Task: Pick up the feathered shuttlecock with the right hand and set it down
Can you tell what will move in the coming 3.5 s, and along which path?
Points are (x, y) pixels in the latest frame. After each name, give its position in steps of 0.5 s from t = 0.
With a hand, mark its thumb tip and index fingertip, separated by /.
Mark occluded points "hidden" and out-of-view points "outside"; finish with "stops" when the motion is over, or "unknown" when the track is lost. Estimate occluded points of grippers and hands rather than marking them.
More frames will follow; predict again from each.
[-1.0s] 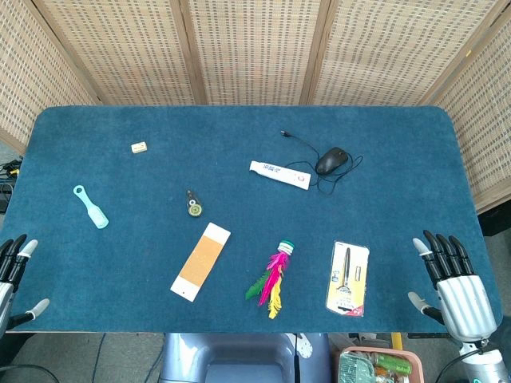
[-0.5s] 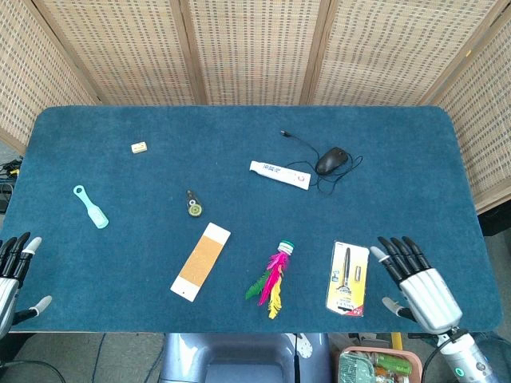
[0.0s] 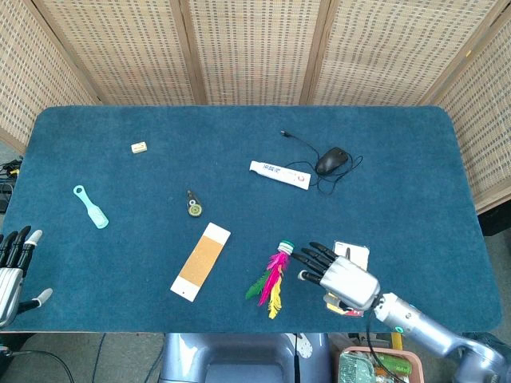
colorful feathered shuttlecock: (273, 278) (273, 278) (273, 278) (275, 278) (266, 282) (261, 255) (275, 255) (286, 259)
right robot hand: (325, 298)/(300, 277) (292, 301)/(267, 284) (281, 296)/(260, 284) (278, 294)/(263, 286) (267, 286)/(261, 280) (268, 256)/(266, 248) (287, 258)/(286, 247) (316, 269)/(312, 224)

